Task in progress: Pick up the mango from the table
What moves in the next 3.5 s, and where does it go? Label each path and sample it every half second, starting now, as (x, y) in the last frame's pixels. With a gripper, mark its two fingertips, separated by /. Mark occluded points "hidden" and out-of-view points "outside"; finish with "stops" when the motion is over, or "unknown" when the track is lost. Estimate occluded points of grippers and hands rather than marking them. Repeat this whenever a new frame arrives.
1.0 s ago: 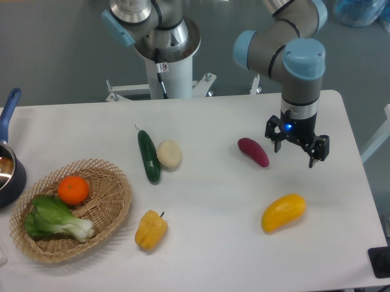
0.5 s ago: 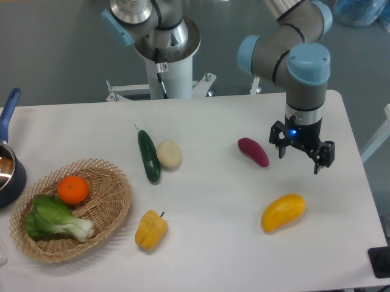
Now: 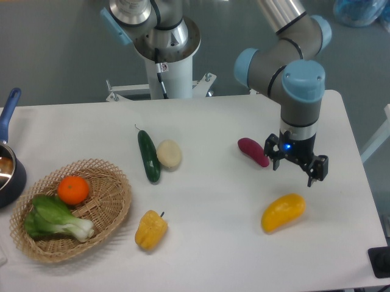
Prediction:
yellow mango: (283, 212) (283, 212) (283, 212) (283, 212) (283, 212) (286, 213) (285, 214) (290, 201)
gripper: (311, 183)/(279, 168) (302, 198)/(271, 183) (300, 208)/(268, 193) (299, 214)/(268, 199) (299, 217)/(269, 202) (299, 218)/(275, 205) (290, 216)/(281, 211) (294, 200)/(285, 196)

